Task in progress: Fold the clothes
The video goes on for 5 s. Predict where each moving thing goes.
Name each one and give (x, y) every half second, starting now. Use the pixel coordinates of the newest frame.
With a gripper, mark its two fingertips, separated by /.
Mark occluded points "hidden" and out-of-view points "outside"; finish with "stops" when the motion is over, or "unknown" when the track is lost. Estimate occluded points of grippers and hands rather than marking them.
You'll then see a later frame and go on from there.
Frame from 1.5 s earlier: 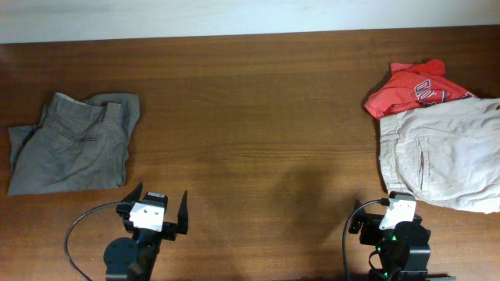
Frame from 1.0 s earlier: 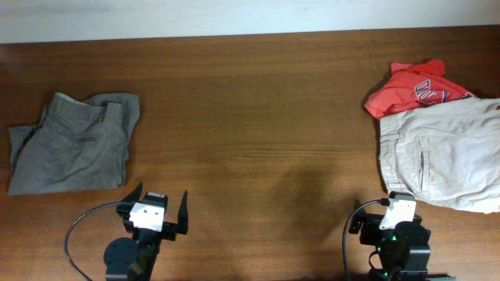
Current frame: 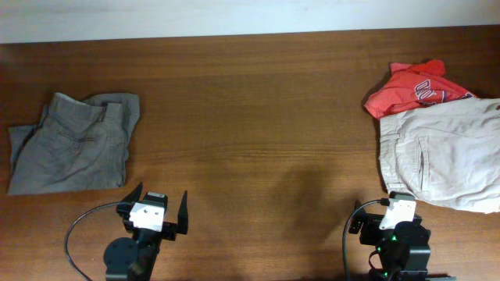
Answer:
beige shorts: (445, 154) (445, 154) (445, 154) (445, 154) (445, 154) (445, 154) (445, 154) (445, 154) (445, 154) (445, 148) (411, 144)
robot's left gripper: (143, 184)/(184, 193) (143, 184)/(184, 193) (143, 184)/(184, 193) (143, 184)/(184, 193) (141, 181)/(183, 189) (142, 171)/(186, 183) (142, 115)/(187, 128) (170, 116)/(207, 127) (170, 117)/(206, 126) (169, 113)/(206, 124) (169, 110)/(206, 121)
robot's right gripper: (357, 202)/(396, 207) (357, 202)/(396, 207) (357, 202)/(396, 207) (357, 202)/(396, 207) (356, 193)/(395, 197) (336, 185)/(368, 179) (362, 156)/(401, 165) (379, 148)/(416, 165) (378, 156)/(410, 172) (404, 159)/(404, 160) (339, 118)/(340, 118)

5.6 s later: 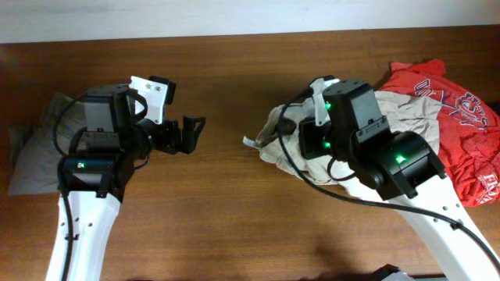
beige shorts: (359, 142) (337, 146) (316, 148) (317, 143) (319, 144) (320, 140) (323, 135) (328, 131) (330, 131) (328, 131) (321, 129)
robot's left gripper: (166, 111)/(204, 121) (165, 109)/(203, 120) (158, 108)/(197, 118) (157, 109)/(197, 118) (156, 109)/(196, 118) (156, 109)/(196, 118) (156, 109)/(196, 118) (169, 106)/(207, 120) (219, 88)/(245, 107) (244, 103)/(262, 112) (226, 117)/(228, 118)
robot's right gripper: (305, 123)/(306, 122) (342, 100)/(343, 100) (314, 90)/(314, 90) (302, 73)/(329, 63) (296, 99)/(325, 91) (304, 121)/(306, 119) (360, 53)/(361, 53) (356, 76)/(387, 72) (328, 101)/(357, 100) (329, 101)/(361, 100) (329, 103)/(366, 102)

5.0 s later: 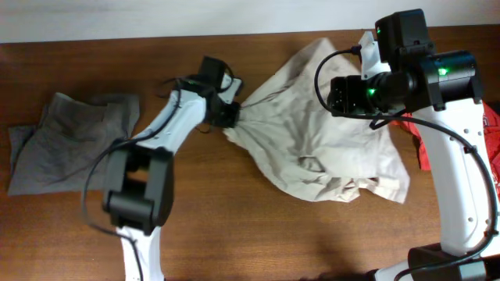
beige shorts: (321, 129) (266, 133) (246, 131) (249, 123) (251, 123) (253, 123) (255, 122) (261, 120) (262, 131) (258, 153) (258, 157)
robot's left gripper: (226, 117)/(228, 118) (168, 120)/(171, 120) (167, 121)/(170, 121) (167, 122)/(170, 122) (164, 120)/(174, 120) (163, 120)/(175, 120) (163, 120)/(175, 120) (164, 125)/(176, 126) (154, 135)/(176, 136) (150, 114)/(184, 115) (183, 96)/(207, 102)
robot's right gripper: (329, 103)/(366, 102) (319, 146)/(351, 144) (318, 157)/(322, 157) (354, 68)/(369, 67) (314, 142)/(348, 141) (276, 182)/(303, 182) (298, 193)/(299, 193) (360, 163)/(360, 163) (348, 179)/(372, 180) (329, 149)/(362, 151) (318, 142)/(329, 143)

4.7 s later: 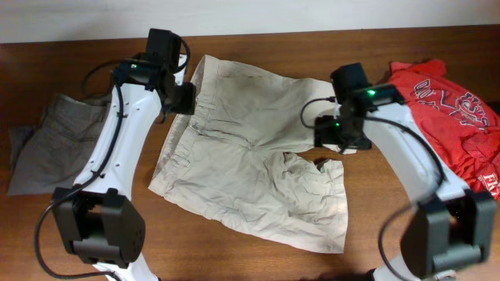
beige shorts: (258, 157) (258, 157) (257, 156) (252, 150) (246, 142) (249, 143) (254, 145) (255, 145) (257, 146) (258, 149) (259, 151)
robot's left gripper: (167, 101)/(191, 103) (190, 92)/(212, 100) (207, 79)/(211, 81) (176, 85)/(176, 85) (169, 88)/(169, 88) (173, 90)/(173, 90) (169, 90)/(177, 91) (184, 101)/(196, 103) (199, 121)/(211, 123) (200, 132)/(212, 135) (198, 130)/(211, 132)
robot's right gripper: (318, 141)/(349, 143) (329, 146)/(335, 147) (330, 150)/(344, 152) (336, 145)/(351, 146) (309, 113)/(335, 113) (329, 134)/(330, 134) (342, 125)/(371, 125) (325, 84)/(348, 89) (322, 93)/(337, 96) (356, 87)/(357, 88) (349, 95)/(362, 103)

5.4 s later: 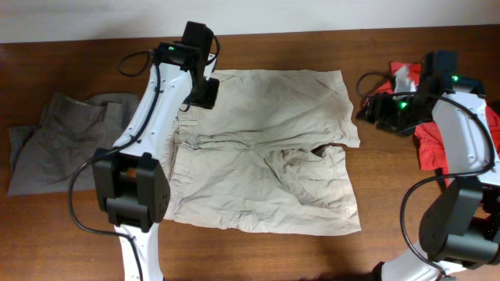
robot's left gripper: (193, 99)/(209, 102) (198, 133)/(213, 136) (200, 161)/(213, 163) (203, 161)/(215, 164) (199, 129)/(213, 132) (177, 122)/(195, 126) (166, 136)/(187, 136) (180, 147)/(198, 147) (188, 146)/(188, 146) (167, 140)/(167, 140) (156, 144)/(156, 144)
robot's right gripper: (356, 119)/(375, 127) (326, 160)/(345, 166) (337, 161)/(338, 161) (370, 157)/(380, 163) (377, 144)/(394, 154) (348, 150)/(377, 156) (319, 151)/(321, 151) (314, 160)/(314, 160) (314, 158)/(315, 158) (319, 159)/(320, 159) (322, 165)/(323, 165)

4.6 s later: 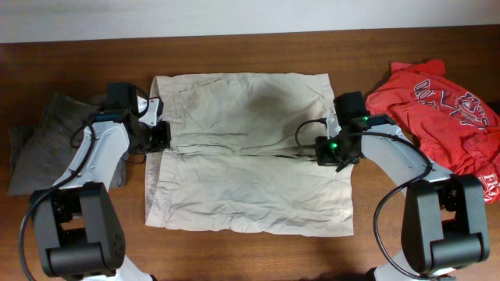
beige shorts: (248, 155) (255, 156) (262, 157) (267, 158) (267, 156) (267, 154) (269, 148) (270, 141) (267, 133) (258, 121) (252, 116)
robot's left gripper: (165, 140)/(165, 140) (155, 146)/(155, 146) (145, 148)/(156, 145) (171, 120)/(187, 120) (205, 145)/(207, 146) (212, 130)/(215, 132) (203, 111)/(212, 114) (215, 124)/(219, 125) (228, 141)/(232, 144) (214, 120)/(220, 123) (189, 116)/(200, 119)
robot's right gripper: (320, 159)/(321, 159) (323, 165)/(323, 165) (329, 163)/(329, 163) (355, 170)/(361, 172) (332, 178)/(335, 178) (318, 167)/(322, 168) (328, 138)/(331, 138) (334, 162)/(344, 163) (328, 184)/(332, 185) (321, 157)/(331, 159) (329, 168)/(349, 171)

